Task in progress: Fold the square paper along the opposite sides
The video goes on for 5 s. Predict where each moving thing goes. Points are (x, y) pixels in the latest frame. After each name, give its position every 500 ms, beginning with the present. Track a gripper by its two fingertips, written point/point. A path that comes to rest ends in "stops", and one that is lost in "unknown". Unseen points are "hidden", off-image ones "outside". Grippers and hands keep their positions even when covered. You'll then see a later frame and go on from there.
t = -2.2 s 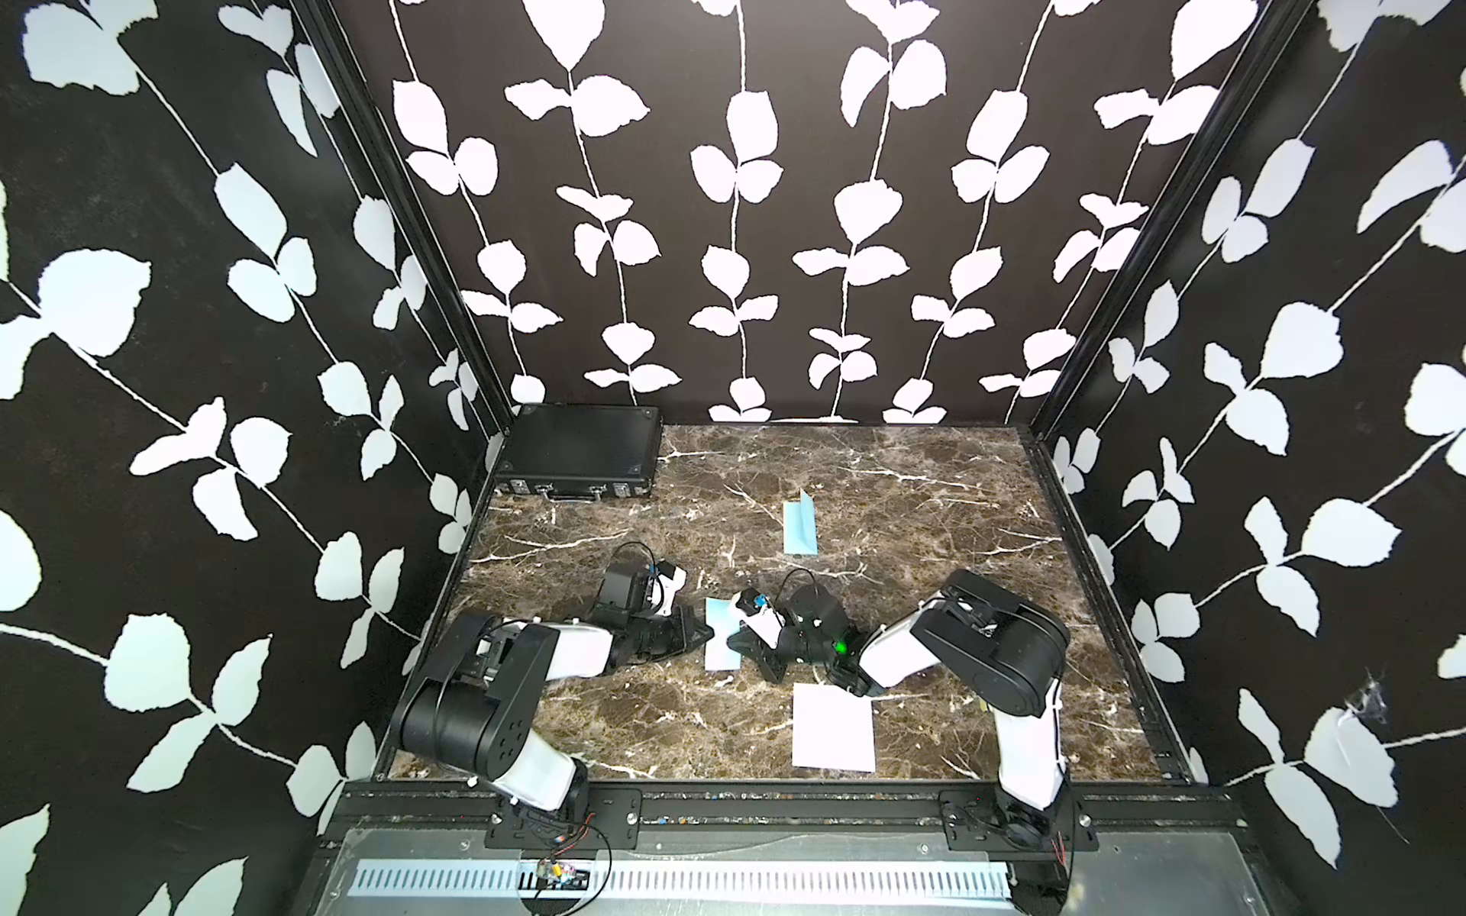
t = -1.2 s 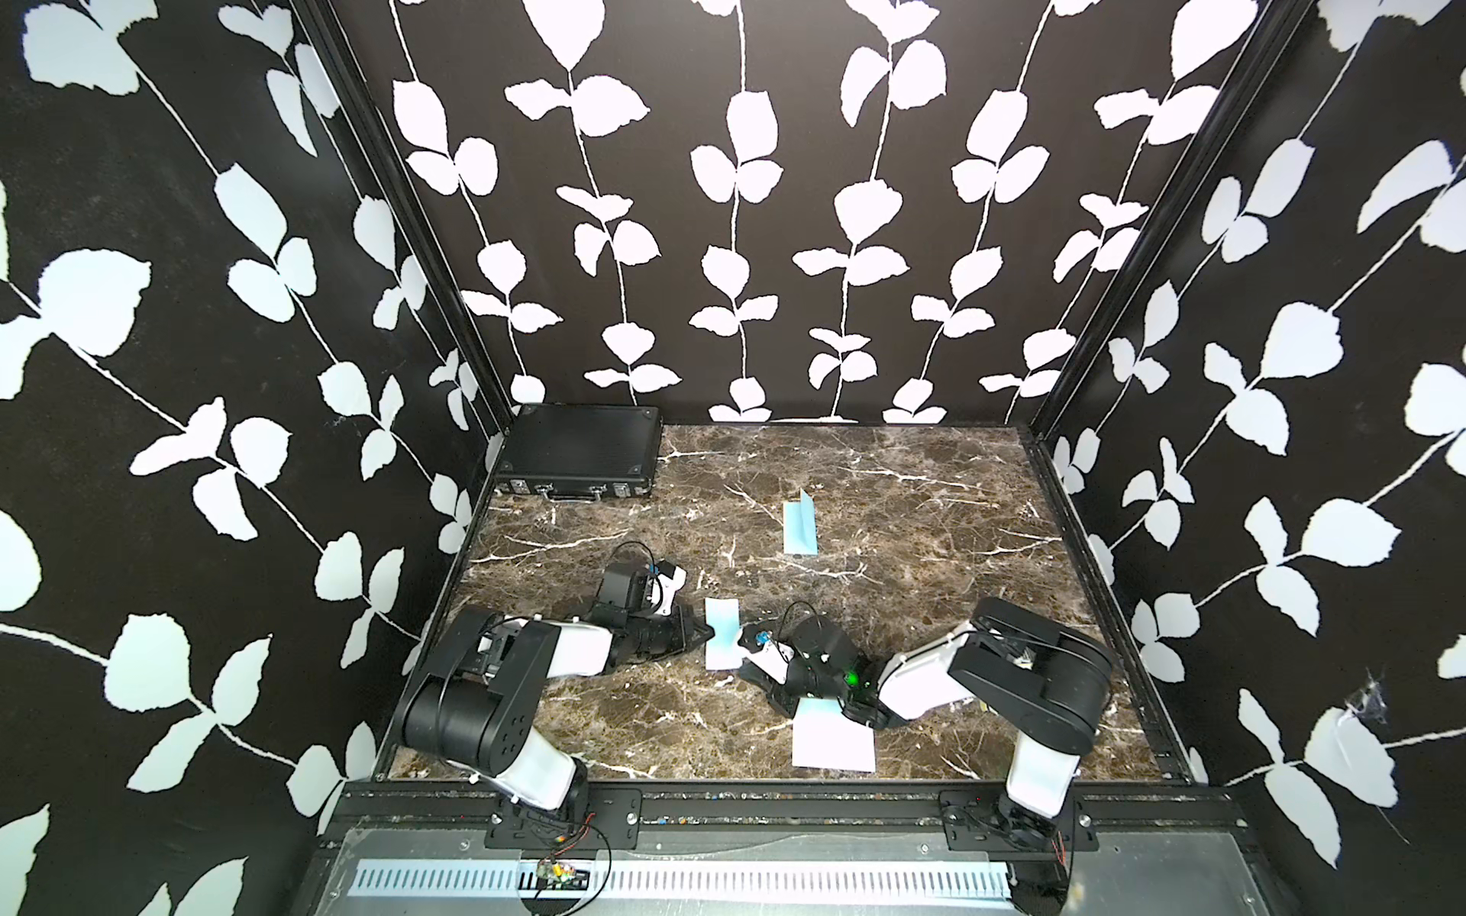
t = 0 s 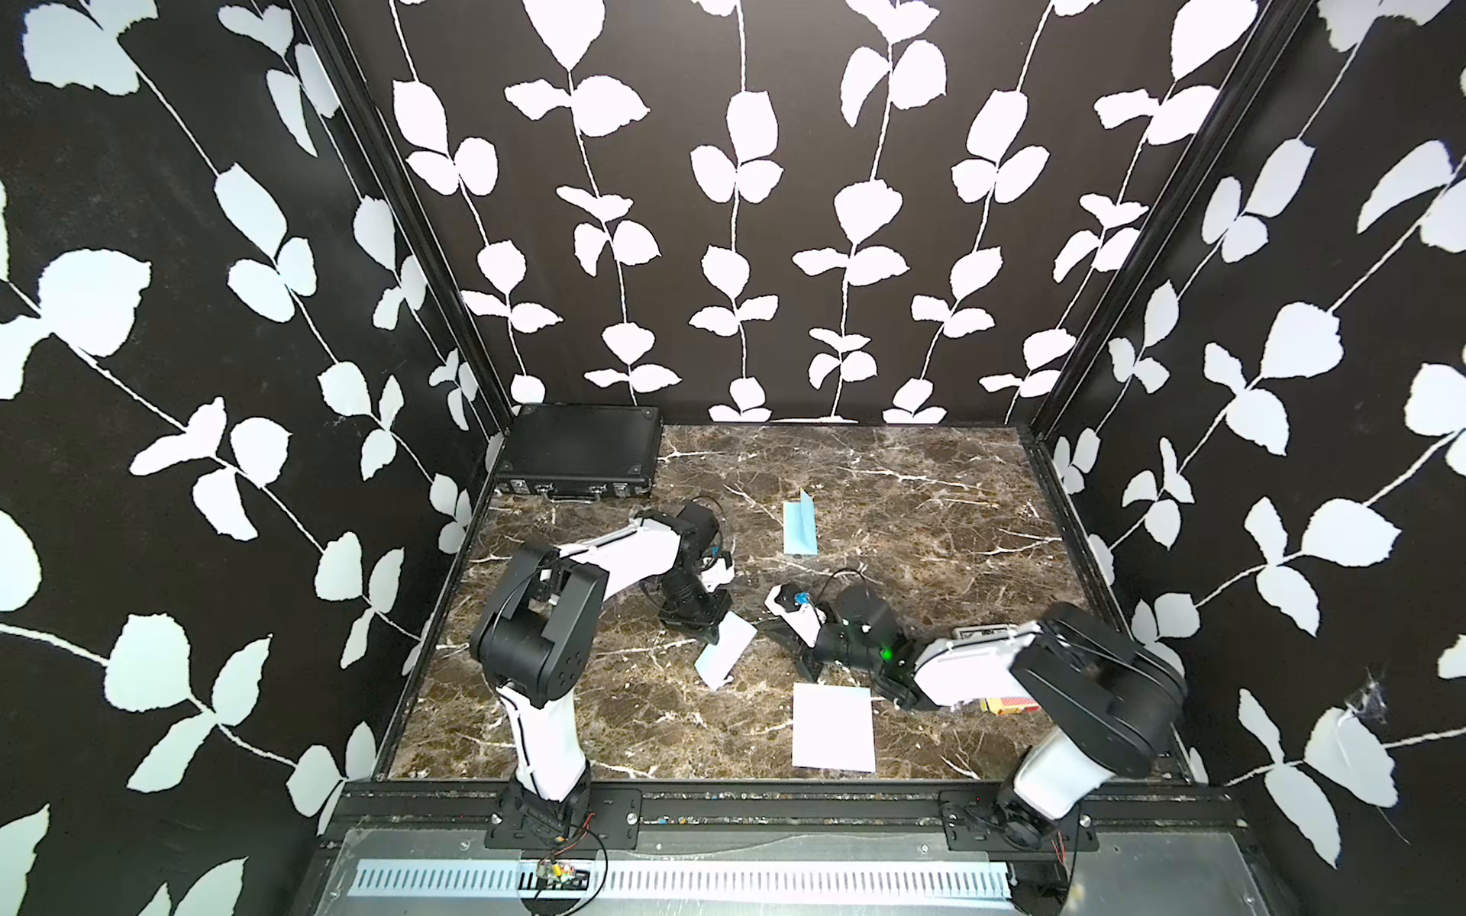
robot's right gripper: (765, 631)/(766, 630) (731, 631)/(732, 629) (716, 636)/(717, 634) (739, 646)/(739, 645) (712, 616)/(712, 615) (733, 613)/(733, 613) (724, 621)/(724, 621) (699, 656)/(700, 656) (710, 670)/(710, 670) (710, 685)/(710, 684) (721, 629)/(721, 629)

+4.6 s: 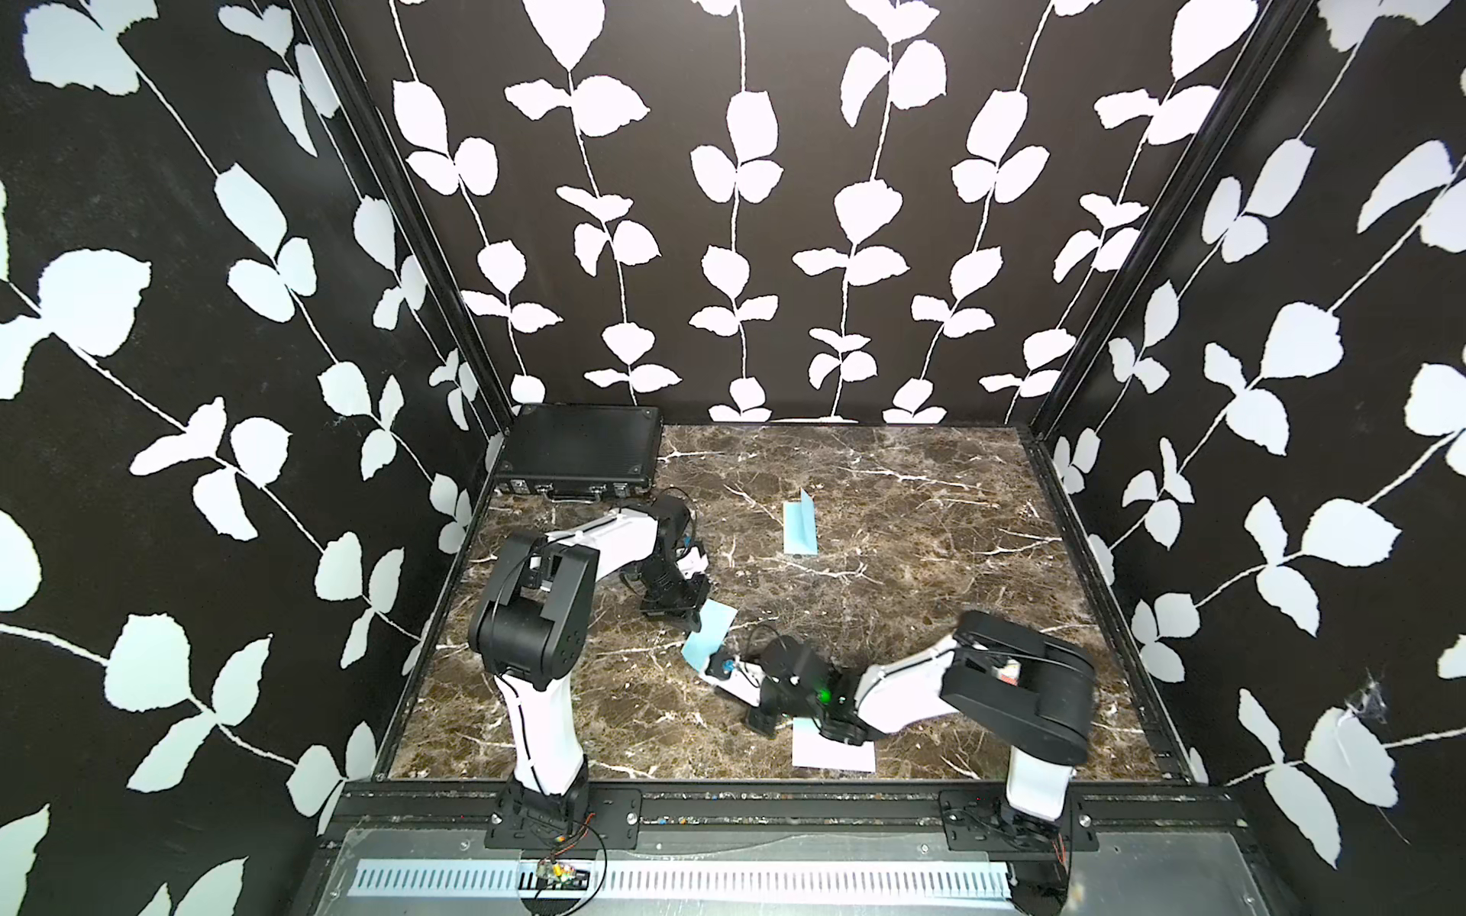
folded light blue paper: (708, 637) (708, 637) (708, 634) (710, 630) (710, 630) (712, 627) (735, 564) (752, 521) stops
robot's left gripper: (700, 627)/(700, 627) (700, 627)/(701, 627) (701, 626)/(701, 626) (702, 624)/(702, 624) (702, 624)/(702, 624) (705, 618)/(706, 618) (745, 508)/(745, 508) (752, 510)/(752, 510) (745, 515)/(752, 512) (730, 517)/(764, 507) (716, 508)/(762, 500)
robot's right gripper: (718, 693)/(718, 692) (711, 625)/(711, 625) (718, 623)/(719, 623) (727, 617)/(727, 616) (738, 608)/(739, 607) (768, 600)/(769, 600) (816, 551)/(822, 549) (821, 562)/(828, 560) (819, 566)/(827, 564) (825, 583)/(835, 580) (824, 662)/(843, 654)

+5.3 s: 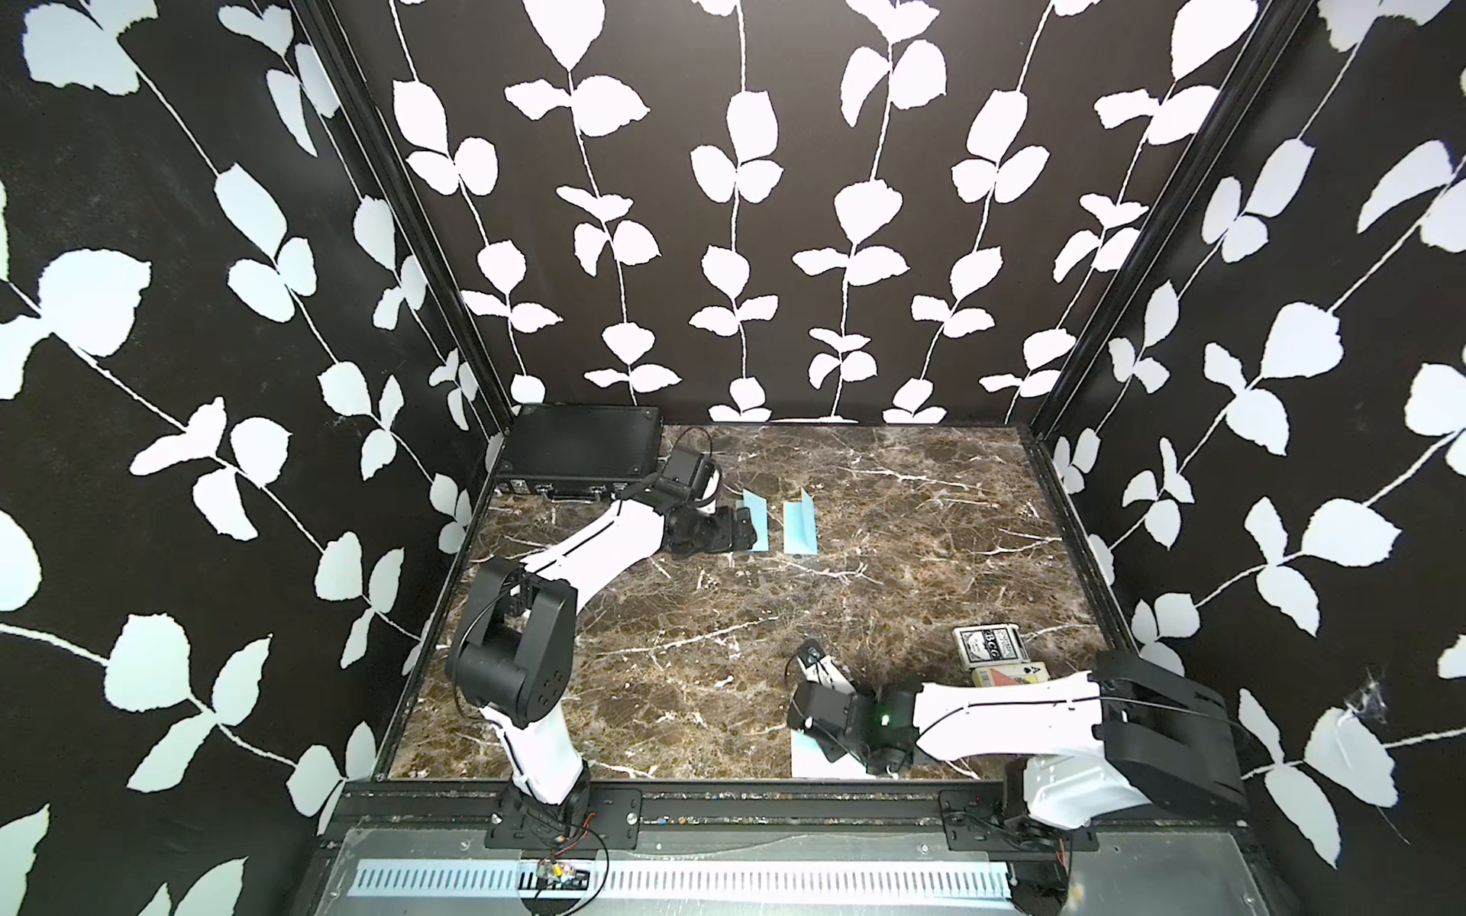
light blue square paper: (829, 733) (799, 692) (777, 646) (780, 644) (777, 642) (765, 634) (767, 626) (775, 594) (781, 582) (779, 567) (772, 561)
robot's left gripper: (710, 543)/(758, 535) (705, 551)/(752, 541) (695, 575)/(741, 564) (708, 610)/(755, 599) (730, 633)/(777, 623) (743, 627)/(782, 618) (750, 626)/(762, 623) (771, 569)/(778, 566) (776, 572)/(782, 570) (752, 565)/(778, 556) (746, 555)/(769, 543)
robot's right gripper: (821, 709)/(841, 696) (794, 674)/(816, 664) (770, 630)/(790, 621) (779, 613)/(805, 602) (809, 654)/(833, 654) (772, 642)/(789, 641) (781, 639)/(800, 638) (791, 574)/(799, 581) (787, 565)/(787, 569) (791, 564)/(791, 564) (783, 537)/(783, 537)

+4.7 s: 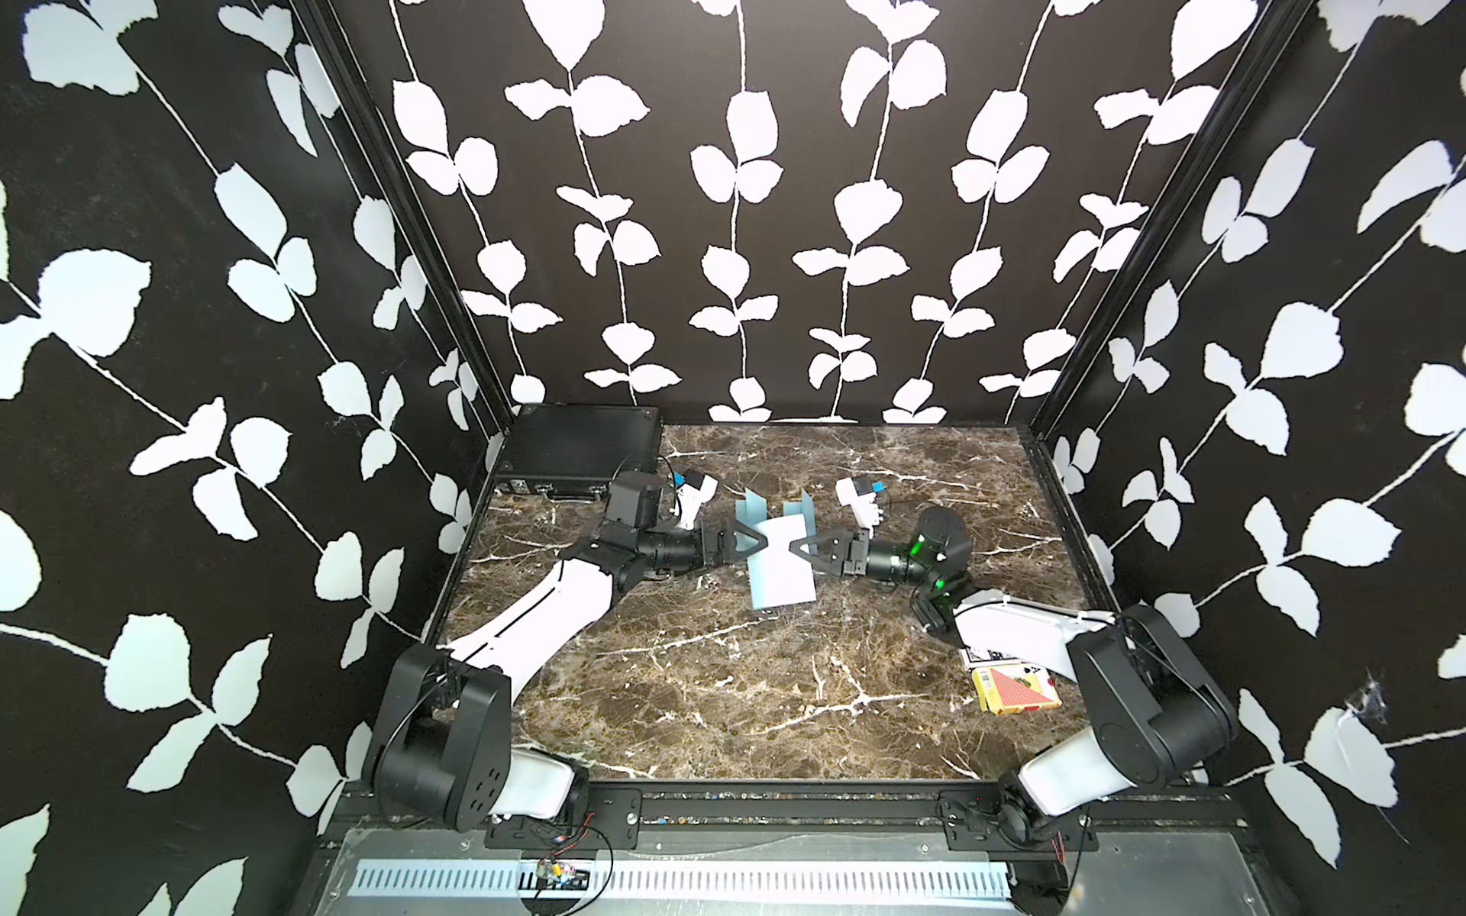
robot's right gripper: (790, 547)/(790, 547) (784, 542)/(784, 543) (795, 549)/(795, 549) (796, 557)/(801, 560) (769, 572)/(777, 577) (792, 549)/(796, 553) (799, 553)/(804, 559) (782, 562)/(787, 567) (769, 569)/(774, 575) (756, 573)/(759, 577) (756, 574)/(758, 577)

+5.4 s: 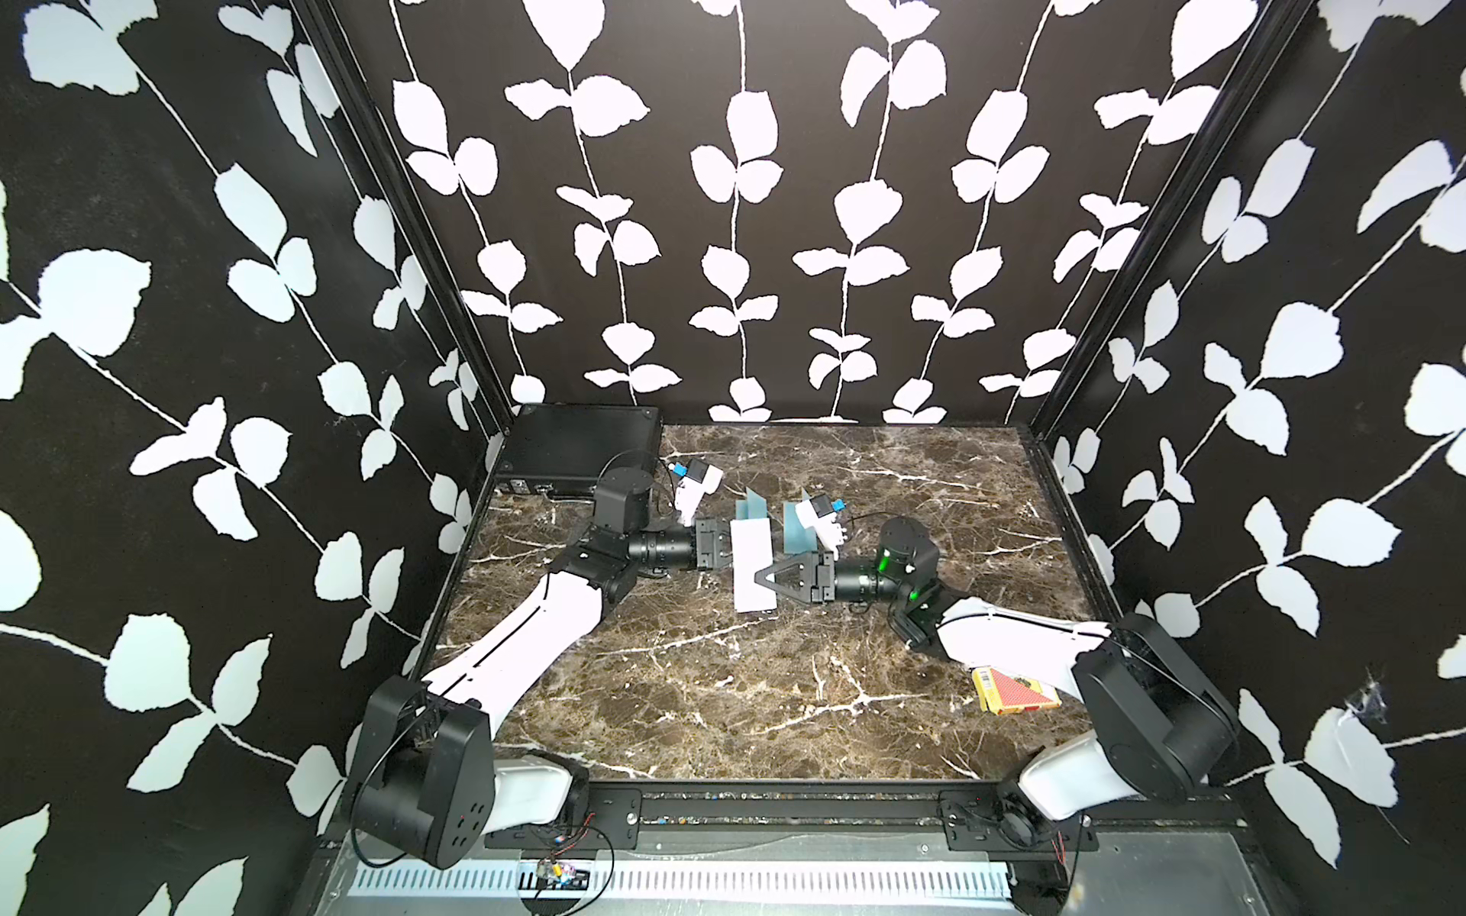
light blue square paper: (754, 566) (754, 564) (753, 565) (749, 563) (749, 563) (747, 565) (747, 563) (747, 561) (747, 561) (751, 591) (756, 621)
robot's left gripper: (759, 543)/(759, 543) (758, 544)/(759, 544) (758, 544)/(758, 544) (752, 544)/(752, 544) (752, 544)/(752, 544) (727, 542)/(746, 542) (689, 523)/(718, 519) (730, 547)/(748, 544) (741, 548)/(741, 548) (744, 552)/(744, 552) (767, 616)/(767, 616)
robot's right gripper: (755, 578)/(756, 580) (753, 577)/(754, 578) (753, 580)/(754, 581) (749, 573)/(750, 574) (748, 577)/(749, 578) (748, 579)/(748, 579) (748, 574)/(748, 574) (747, 572)/(747, 572) (746, 572)/(747, 572) (779, 564)/(789, 560) (790, 626)/(800, 610)

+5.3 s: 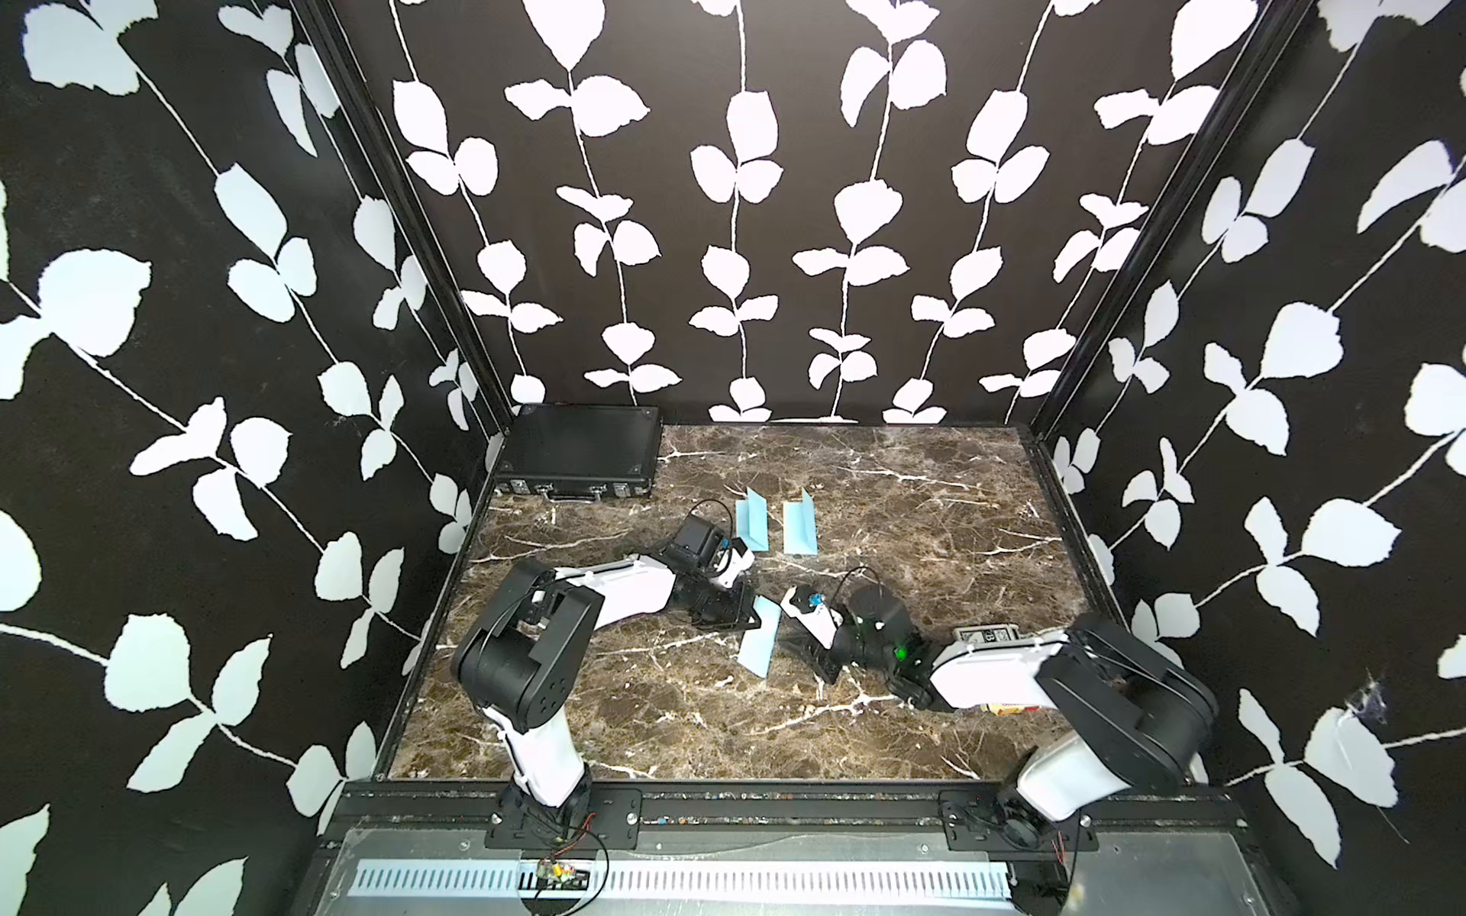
robot's right gripper: (779, 642)/(787, 626) (765, 640)/(770, 630) (758, 639)/(762, 632) (754, 637)/(758, 630) (752, 633)/(755, 628) (749, 642)/(750, 640) (765, 663)/(765, 662) (752, 638)/(752, 638) (749, 646)/(749, 645) (746, 664)/(747, 664) (778, 629)/(778, 629)

